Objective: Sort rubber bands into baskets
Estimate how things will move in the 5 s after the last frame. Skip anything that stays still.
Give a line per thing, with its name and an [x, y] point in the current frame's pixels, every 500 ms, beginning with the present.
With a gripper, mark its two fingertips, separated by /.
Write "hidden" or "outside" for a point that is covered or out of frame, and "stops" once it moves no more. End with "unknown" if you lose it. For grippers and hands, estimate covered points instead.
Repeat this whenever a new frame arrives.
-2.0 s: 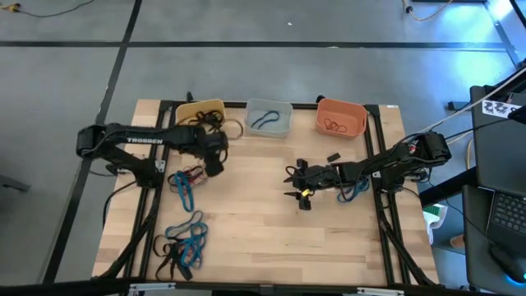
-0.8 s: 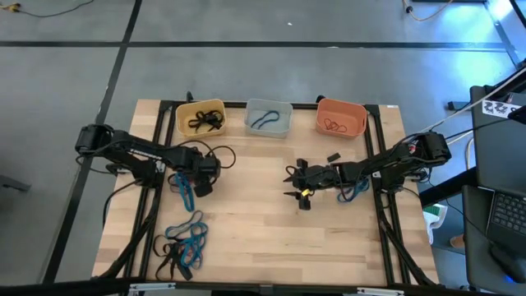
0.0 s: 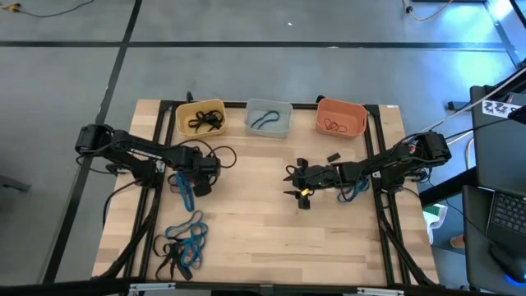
blue rubber band: [184, 191] [185, 191] [186, 190] [190, 185] [208, 170] [251, 144] [260, 121] [263, 116] [266, 123] [271, 127] [271, 127]
blue rubber band: [186, 193] [186, 193] [187, 193] [191, 193] [197, 193] stops
robot's left gripper: [203, 171]/[205, 177] [204, 170]/[206, 176] [209, 173]/[209, 174] [224, 168]/[224, 169] [245, 159]/[245, 160] [259, 134]/[260, 135] [263, 110]/[263, 111] [260, 102]/[261, 103] [254, 111]/[258, 119] [247, 117]/[251, 125] [229, 147]/[231, 155]

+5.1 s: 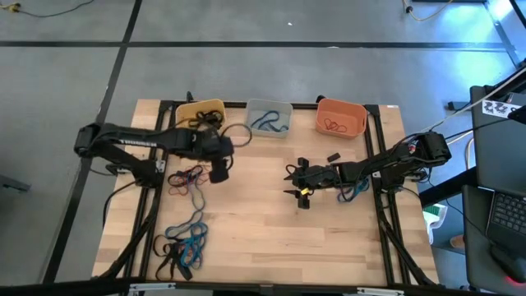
blue rubber band: [197, 195] [197, 195] [197, 195] [197, 195] [197, 195] [198, 196] [220, 185] [246, 164] [263, 139] [264, 132] [262, 129]
robot's left gripper: [225, 153]/[227, 161] [206, 174]/[206, 182] [202, 186]/[201, 193] [200, 188]/[198, 195] [201, 191]/[201, 193] [214, 192]/[214, 192] [227, 180]/[227, 180] [252, 154]/[252, 154] [267, 126]/[268, 126] [266, 109]/[267, 110] [257, 113]/[260, 119]

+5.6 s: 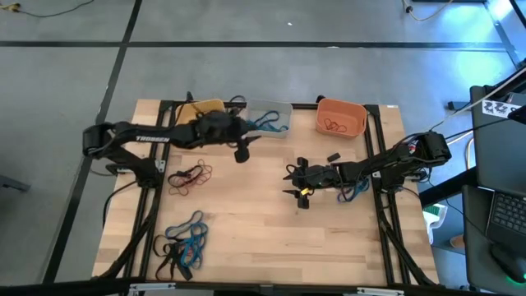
robot's left gripper: [259, 131]/[260, 137] [258, 140]/[259, 147] stops
robot's right gripper: [283, 191]/[283, 180] [289, 186]/[290, 175] [320, 186]/[323, 176] [328, 191]/[332, 182] [329, 190]/[332, 182] [329, 186]/[329, 186] [334, 186]/[335, 184] [332, 190]/[335, 182] [331, 187]/[332, 185] [328, 185]/[329, 184] [325, 189]/[328, 182]

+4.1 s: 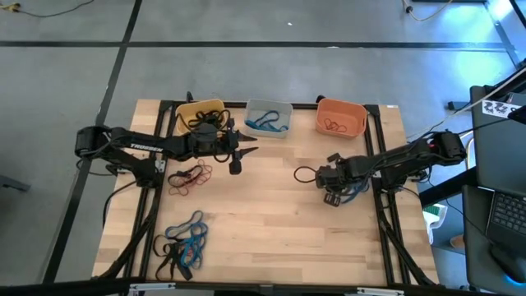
thin red rubber band: hidden hidden [343, 187] [343, 187] [340, 187] [338, 182] hidden hidden [335, 124] stops
robot's right gripper: [330, 186]/[330, 185] [328, 186]/[329, 183] [323, 189]/[326, 182] [326, 187]/[327, 183] [320, 182]/[320, 182] [318, 163]/[318, 163] [321, 138]/[321, 138] [332, 117]/[332, 117] [341, 110]/[341, 110] [337, 115]/[339, 114] [329, 138]/[335, 131]

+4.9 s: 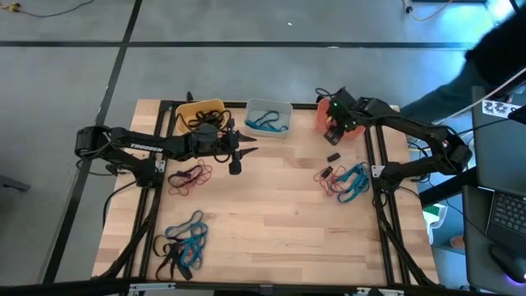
robot's right gripper: [332, 132]/[338, 125] [320, 152]/[325, 145] [318, 167]/[319, 158] [318, 174]/[319, 165] [318, 177]/[318, 167] [321, 181]/[320, 172] [318, 180]/[318, 171] [318, 180]/[318, 180] [317, 177]/[317, 177] [314, 160]/[314, 160] [325, 131]/[325, 130]

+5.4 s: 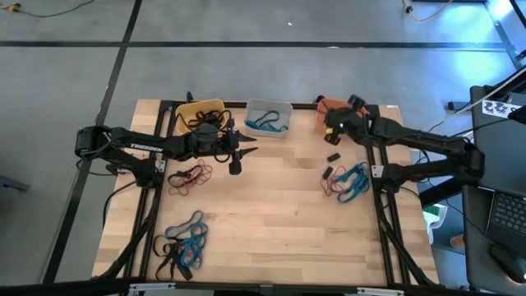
robot's right gripper: [334, 112]/[335, 112] [336, 107]/[336, 107] [333, 120]/[335, 118] [338, 129]/[347, 121] [332, 154]/[338, 145] [326, 172]/[332, 164] [320, 188]/[325, 179] [320, 193]/[326, 184] [318, 192]/[321, 187] [319, 184]/[319, 184] [322, 161]/[322, 161]

